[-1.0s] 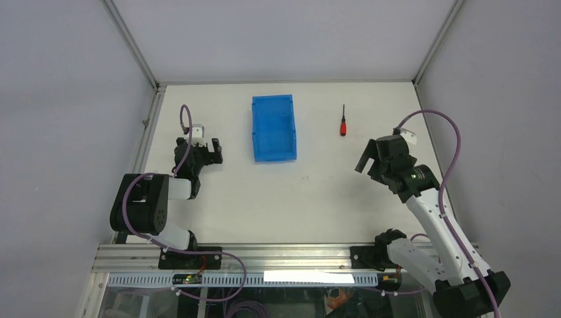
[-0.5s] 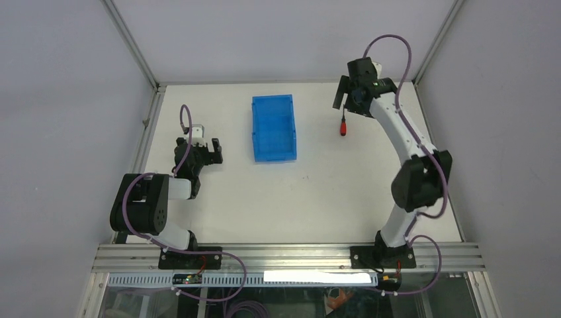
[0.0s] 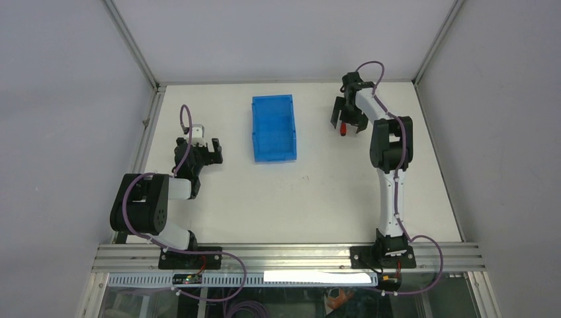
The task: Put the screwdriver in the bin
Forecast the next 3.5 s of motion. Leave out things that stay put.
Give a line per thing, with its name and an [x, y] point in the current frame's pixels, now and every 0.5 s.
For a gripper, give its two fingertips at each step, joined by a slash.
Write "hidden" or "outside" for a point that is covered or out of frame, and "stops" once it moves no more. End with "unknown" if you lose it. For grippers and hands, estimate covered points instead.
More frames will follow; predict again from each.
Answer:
red-handled screwdriver: [343, 121] [344, 121] [345, 105] [292, 96] [273, 111] [272, 133] [270, 135] [269, 136]
robot's right gripper: [336, 127]/[356, 131] [344, 129]/[346, 129] [346, 111]/[349, 111] [293, 102]/[297, 102] [274, 117]/[278, 116] [275, 140]/[278, 139] [267, 134]/[278, 131] [298, 106]/[324, 102]

